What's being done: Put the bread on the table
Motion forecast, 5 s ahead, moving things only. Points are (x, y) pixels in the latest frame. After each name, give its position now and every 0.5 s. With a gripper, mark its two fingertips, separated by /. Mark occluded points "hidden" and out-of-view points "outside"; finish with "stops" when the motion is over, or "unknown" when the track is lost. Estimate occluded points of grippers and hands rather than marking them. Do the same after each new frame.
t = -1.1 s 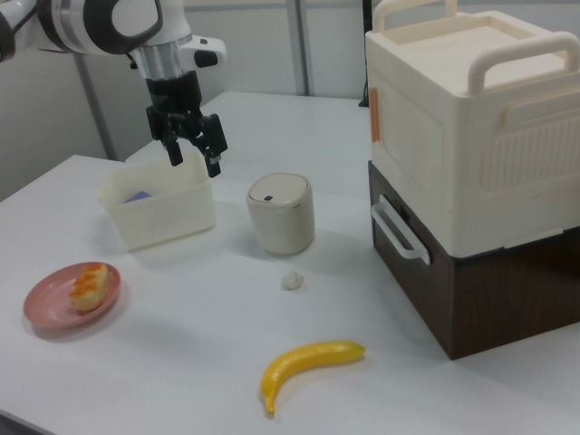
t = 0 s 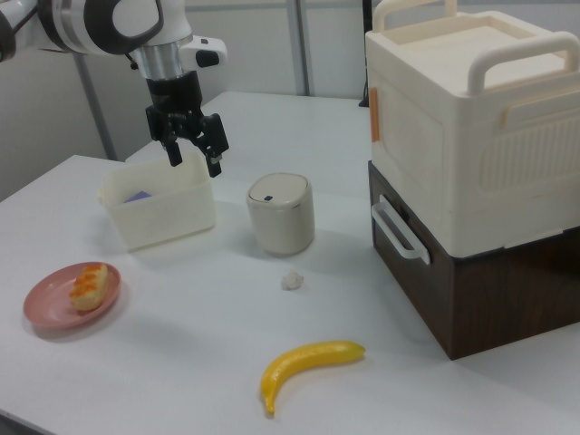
toasted bread: (89, 286) (89, 286) (89, 286) (89, 286) (89, 286) (90, 286) (94, 286) (100, 281) (109, 270) (120, 261) (146, 285)
gripper: (215, 176)/(180, 167) (208, 186)/(172, 177) (152, 231)/(117, 233) (107, 237)/(74, 243) (100, 258)/(69, 270) (90, 276)/(58, 287) (103, 277)/(74, 288) (98, 288)/(93, 290) (84, 278)/(80, 279) (124, 259)/(120, 260) (166, 264)/(163, 265)

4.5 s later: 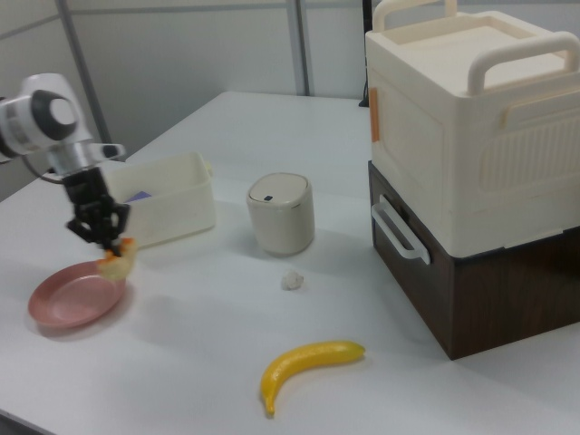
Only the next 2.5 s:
toasted bread: (118, 259) (144, 284) (170, 305) (195, 311) (204, 314) (204, 314)
gripper: (117, 259)/(113, 260) (166, 263)/(163, 264) (181, 250)/(153, 259) (220, 202)/(186, 209) (225, 174)/(192, 163) (221, 167)/(188, 154)

